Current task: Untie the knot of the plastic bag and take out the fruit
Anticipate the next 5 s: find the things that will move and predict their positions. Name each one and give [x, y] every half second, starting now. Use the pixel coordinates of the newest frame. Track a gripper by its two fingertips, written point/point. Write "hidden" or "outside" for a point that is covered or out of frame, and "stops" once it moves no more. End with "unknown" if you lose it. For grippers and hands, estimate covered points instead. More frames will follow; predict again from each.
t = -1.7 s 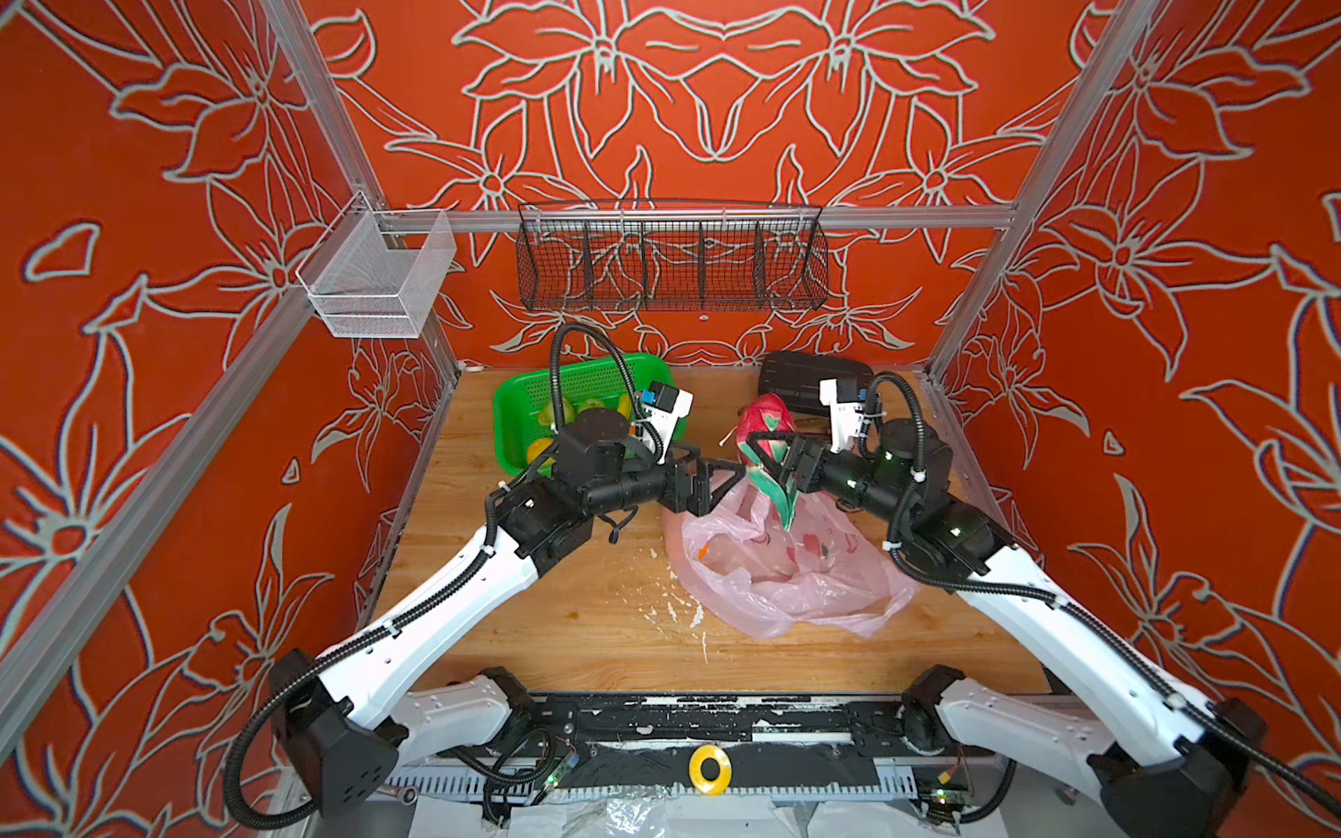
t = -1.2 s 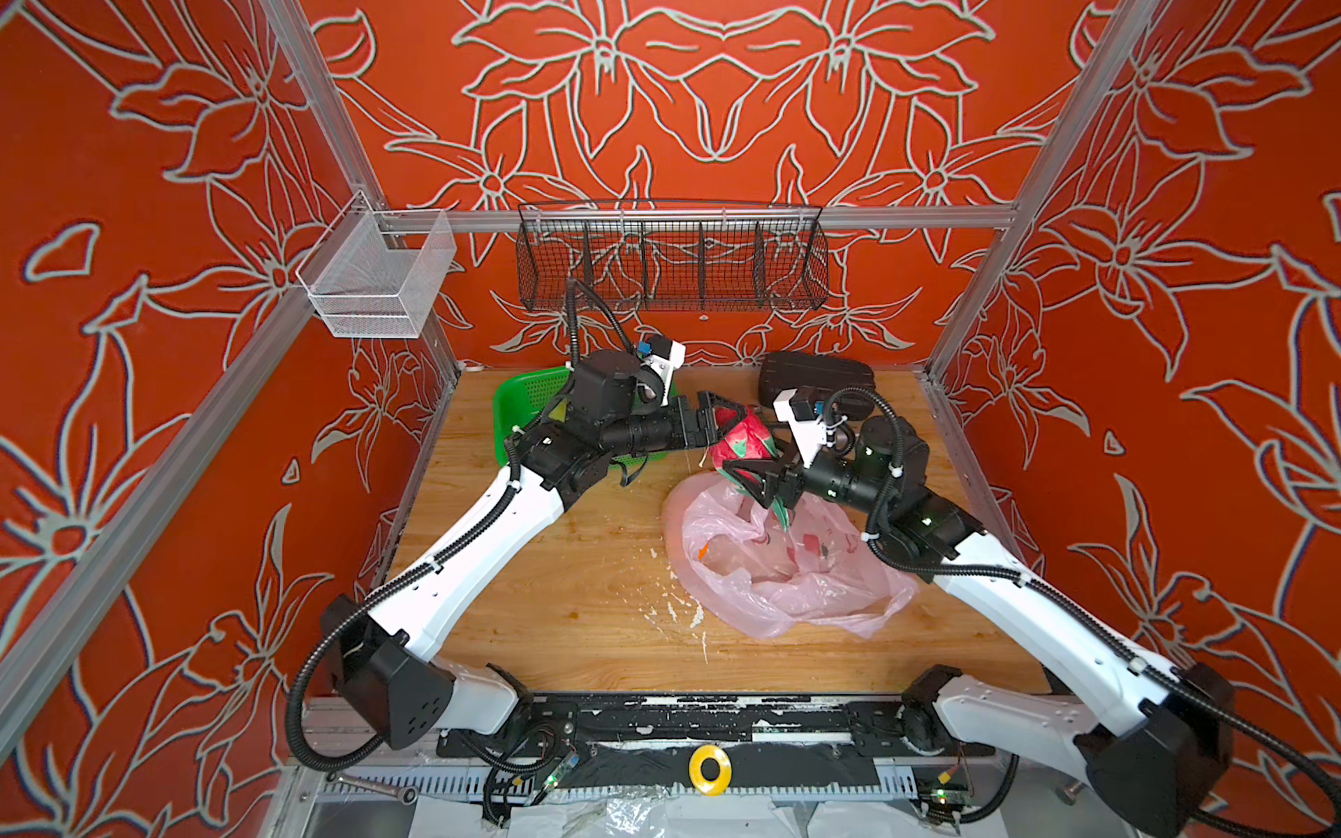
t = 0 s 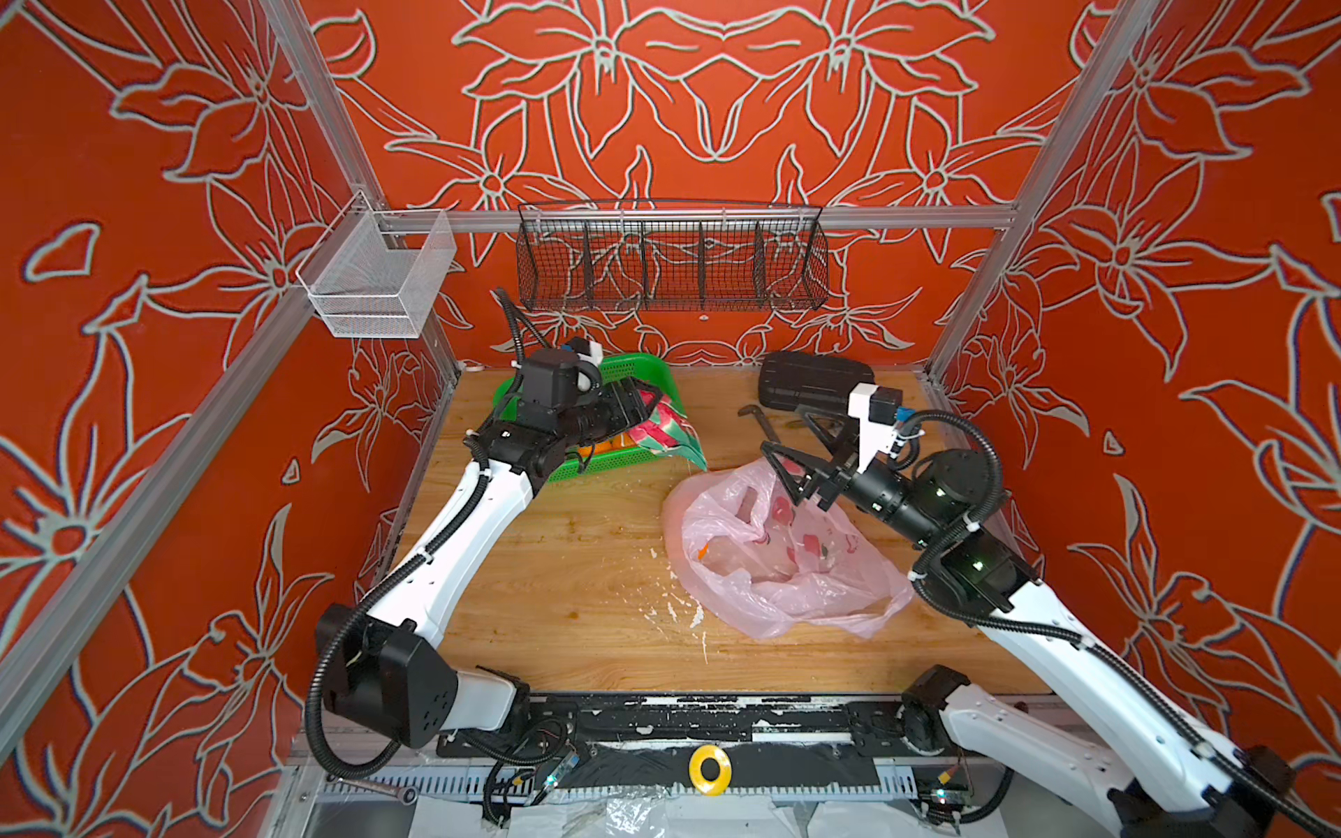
pink plastic bag: [784, 553] [784, 553] [784, 553] [784, 553] [784, 553] [784, 553] [784, 553] [778, 554] [760, 549] [737, 542] [737, 548]
pink dragon fruit with green tips: [658, 421] [610, 404] [618, 397] stops
orange: [710, 553] [710, 553] [710, 553] [710, 553] [710, 553] [710, 553] [710, 553] hidden hidden hidden [681, 545]
left gripper: [656, 394]/[645, 421] [601, 375]/[587, 406] [611, 368]/[595, 401] [618, 362]/[601, 396] [620, 362]/[599, 398] [622, 354]/[599, 396] [733, 455]/[714, 488] [764, 522]/[748, 546] [748, 501]/[732, 525] [710, 494]/[696, 520] [703, 489]/[689, 520]
right gripper: [763, 446]/[796, 499] [775, 459]/[807, 515] [781, 462]/[813, 518] [786, 465]/[817, 522] [786, 465]/[817, 522] [788, 471]/[817, 526] [775, 505]/[800, 543] [776, 535]/[796, 566] [753, 567]/[769, 595] [724, 600]/[731, 628] [702, 578]/[715, 612]

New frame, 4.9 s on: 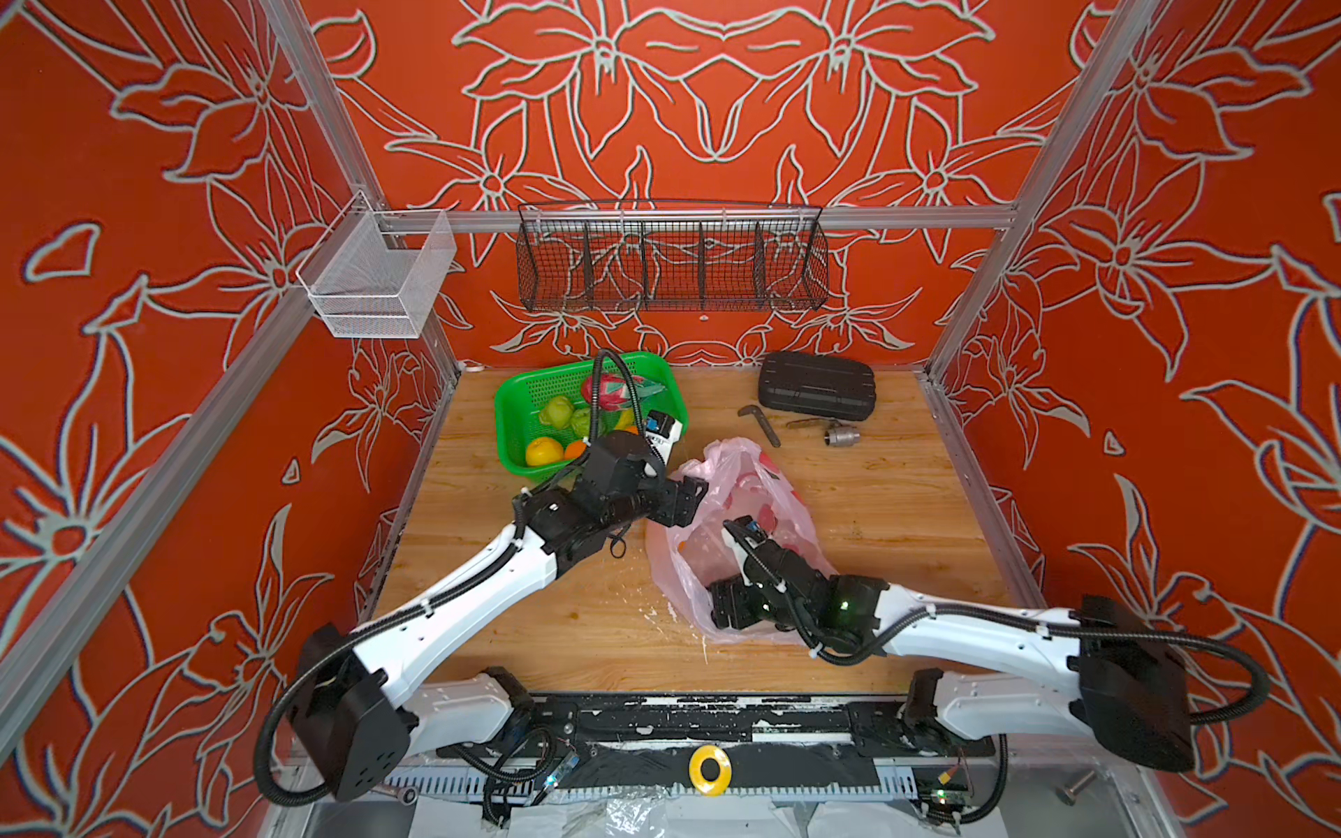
orange: hidden hidden hidden [670, 521] [670, 521] [687, 524] [714, 518] [735, 500] [718, 453] [694, 446] [688, 453]
left gripper: [708, 486]/[694, 517] [677, 497]/[666, 521] [649, 507]/[642, 521] [639, 516]/[633, 526] [642, 518]/[636, 527] [639, 520]/[634, 527] [628, 520]/[624, 526] [630, 515]/[624, 525] [651, 494]/[636, 522] [684, 485]/[655, 518] [703, 468]/[673, 496]
right gripper: [708, 593]/[717, 624] [691, 552]/[705, 581] [677, 530]/[689, 552] [656, 516]/[674, 535] [659, 515]/[674, 535] [675, 519]/[690, 541] [702, 515]/[718, 544] [727, 497]/[746, 533] [710, 450]/[734, 490] [687, 442]/[718, 478] [684, 447]/[717, 482]

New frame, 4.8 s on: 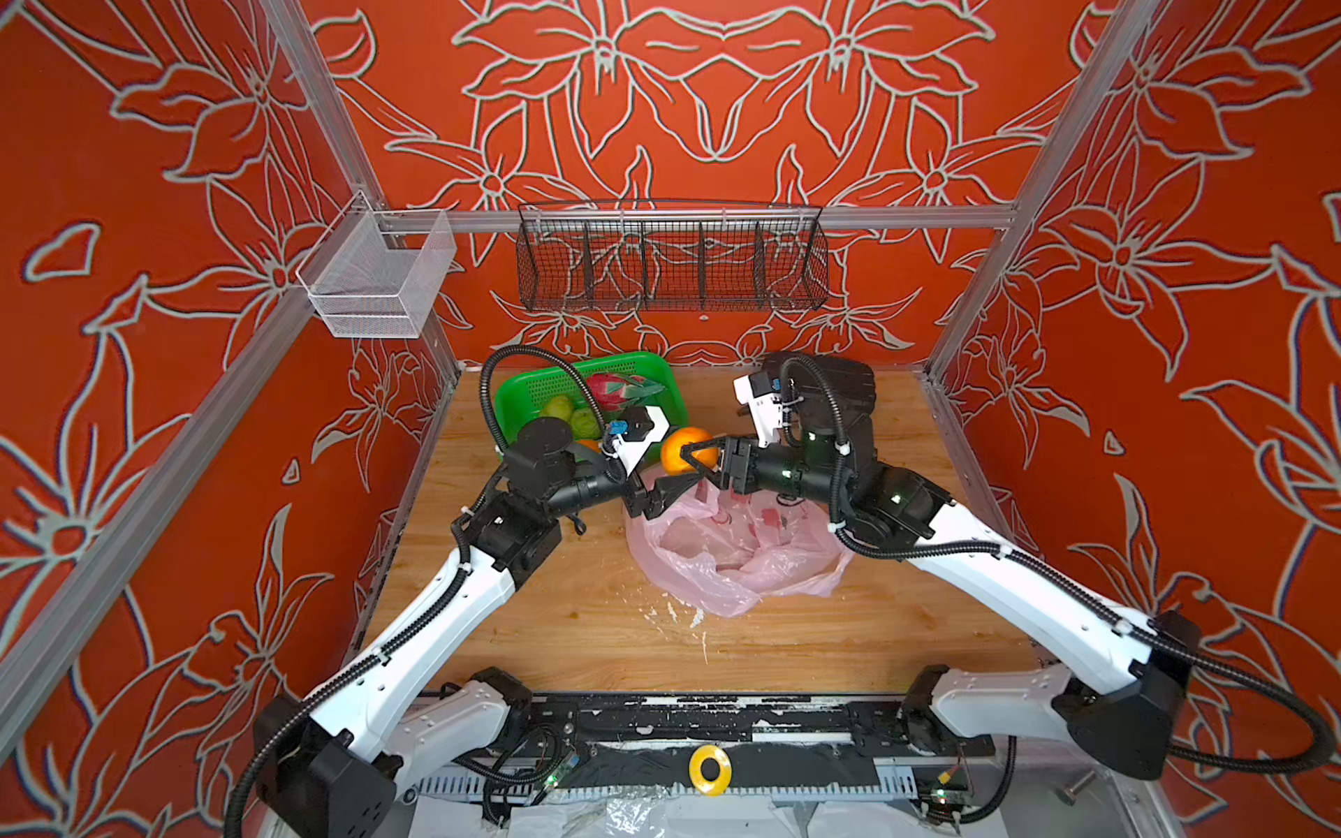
orange: [687, 453] [689, 455] [625, 408] [619, 405] [650, 420] [654, 426] hidden [654, 427] stops
left gripper: [702, 473]/[668, 503] [704, 459]/[679, 486] [637, 403]/[625, 429] [627, 393]/[615, 415] [658, 405]/[638, 424] [664, 406]/[648, 427] [706, 430]/[691, 456] [705, 503]/[692, 528] [670, 533]/[659, 553] [681, 518]/[668, 540] [620, 508]/[612, 526]
right gripper: [683, 448]/[717, 482] [685, 446]/[717, 482] [721, 443]/[749, 489] [734, 445]/[761, 494] [732, 449]/[761, 498] [733, 454]/[761, 502] [720, 497]/[745, 533] [712, 541]/[732, 566] [710, 556]/[727, 579] [685, 522]/[702, 550] [657, 517]/[676, 538]

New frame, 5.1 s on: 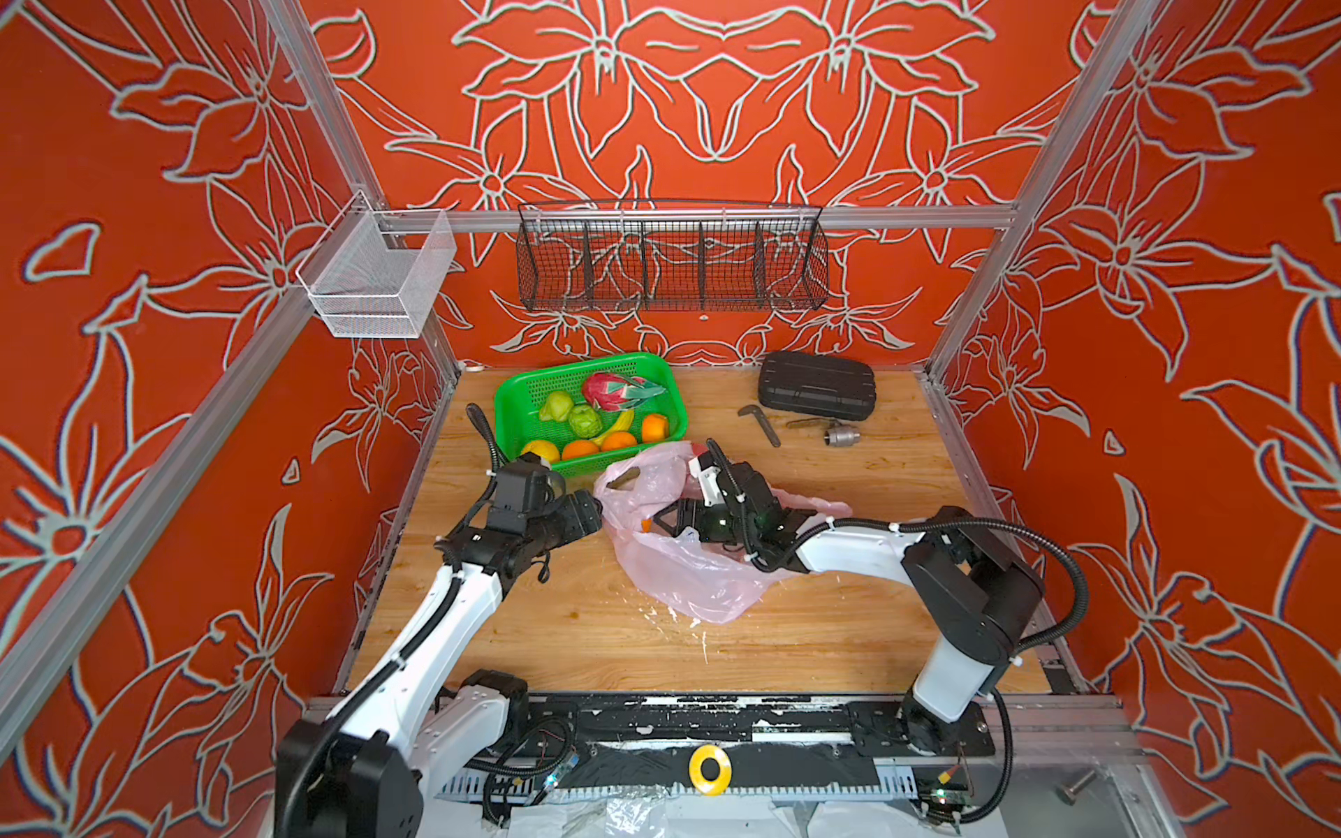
pink plastic bag: [704, 532] [706, 532] [699, 531] [694, 521] [712, 537] [740, 555] [745, 560] stops
orange: [650, 524] [643, 520] [637, 494] hidden hidden hidden hidden hidden hidden hidden [660, 536]
left gripper: [603, 507]/[597, 524] [618, 509]/[612, 520] [625, 510]/[618, 519] [631, 505]/[621, 520] [628, 486]/[617, 511] [653, 497]/[644, 512] [665, 498]/[657, 510] [663, 503]/[658, 514] [668, 505]/[663, 515] [668, 505]/[662, 514] [656, 509]/[650, 520]
right gripper: [652, 517]/[670, 536] [645, 522]/[666, 541] [637, 512]/[658, 532] [638, 487]/[654, 509] [661, 510]/[676, 531] [683, 532]/[701, 559] [702, 537]/[723, 568] [716, 535]/[736, 565] [702, 515]/[717, 541] [700, 507]/[713, 532] [691, 528]/[710, 549]

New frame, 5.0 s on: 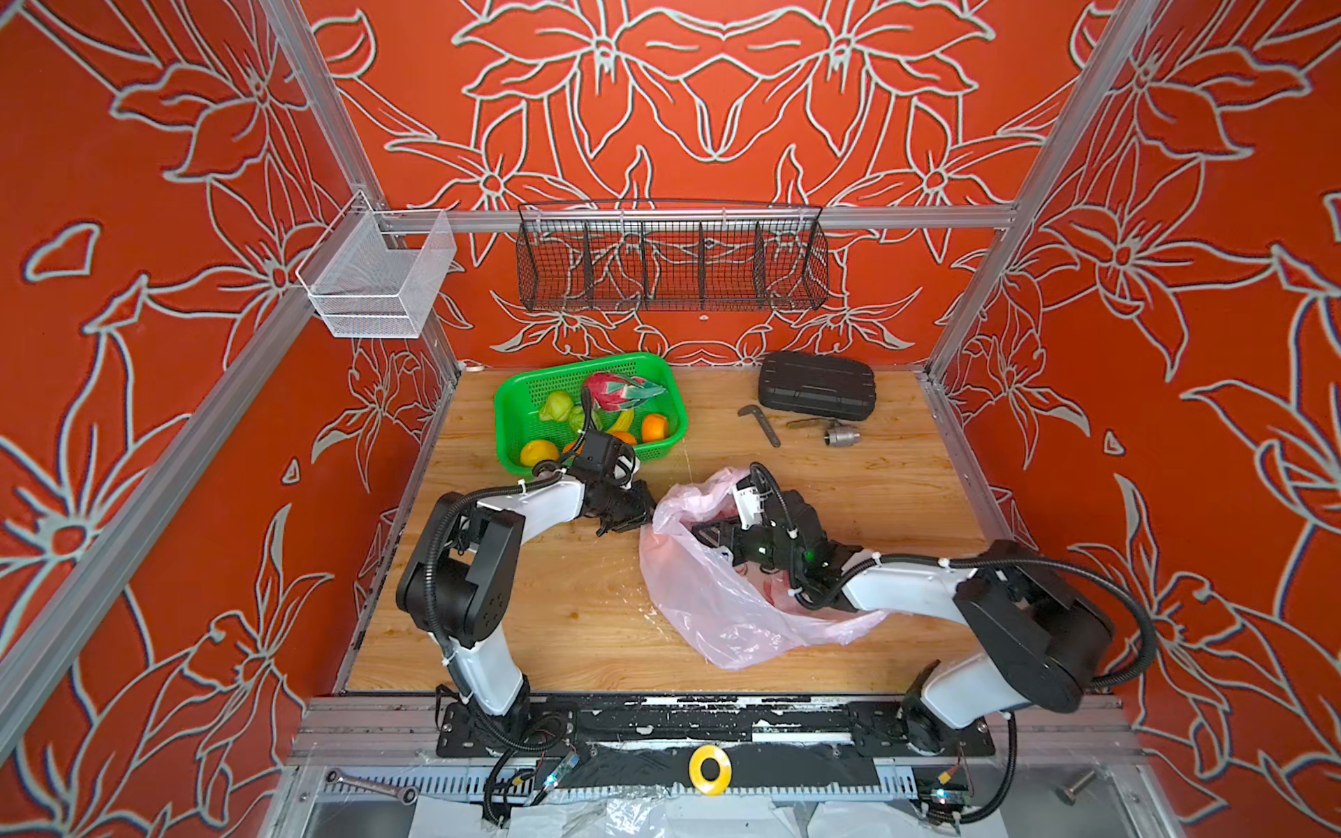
pink plastic bag: [748, 570] [752, 573] [763, 567] [752, 557] [750, 568] [765, 574] [774, 579] [772, 576] [762, 572] stops
orange: [660, 536] [661, 540] [668, 543] hidden hidden hidden [742, 536] [760, 542] [780, 499] [694, 414] [626, 405]
left gripper: [656, 509]/[650, 520] [659, 513]/[653, 520] [668, 515]/[661, 522] [671, 515]/[665, 522] [664, 516]/[658, 524] [666, 512]/[659, 521] [673, 496]/[662, 508] [679, 510]/[670, 520] [683, 503]/[676, 513] [634, 486]/[625, 508] [591, 495]/[585, 526]
right gripper: [691, 528]/[710, 549] [708, 527]/[725, 550] [705, 519]/[717, 543] [691, 496]/[691, 523] [682, 500]/[684, 527] [699, 507]/[706, 535] [721, 521]/[738, 552] [740, 538]/[766, 571] [756, 498]/[786, 538] [670, 413]/[698, 448] [613, 400]/[628, 427]

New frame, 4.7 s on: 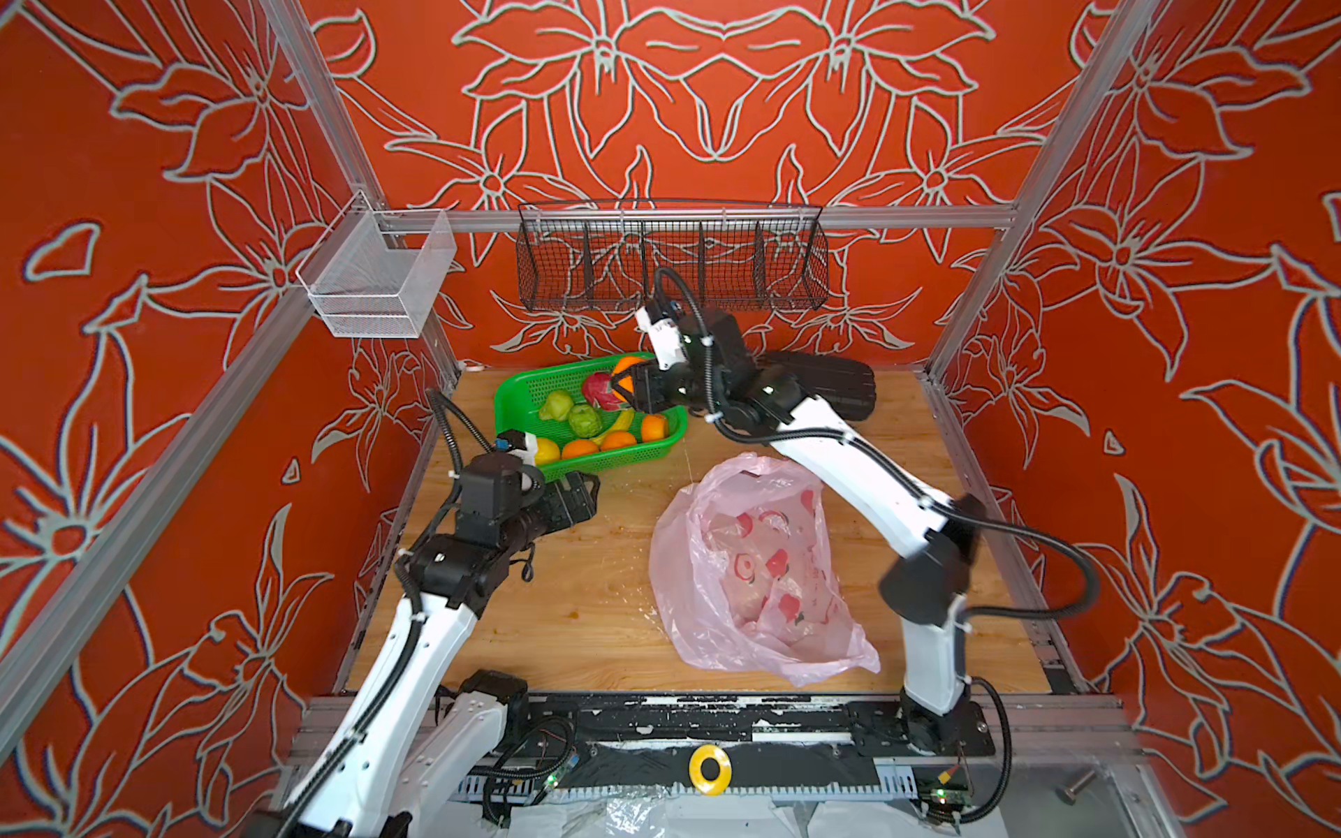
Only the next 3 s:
orange: [631, 377] [624, 416] stops
left gripper: [599, 482]/[591, 511] [586, 501]/[582, 532] [580, 500]/[579, 532] [565, 501]/[571, 536] [578, 515]/[578, 549] [575, 507]/[576, 538] [572, 501]/[574, 530]
right gripper: [610, 377]/[635, 406] [613, 410]/[624, 435] [626, 405]/[641, 432] [762, 395]/[776, 433] [849, 511]/[849, 541] [849, 501]/[846, 530] [849, 494]/[844, 524]

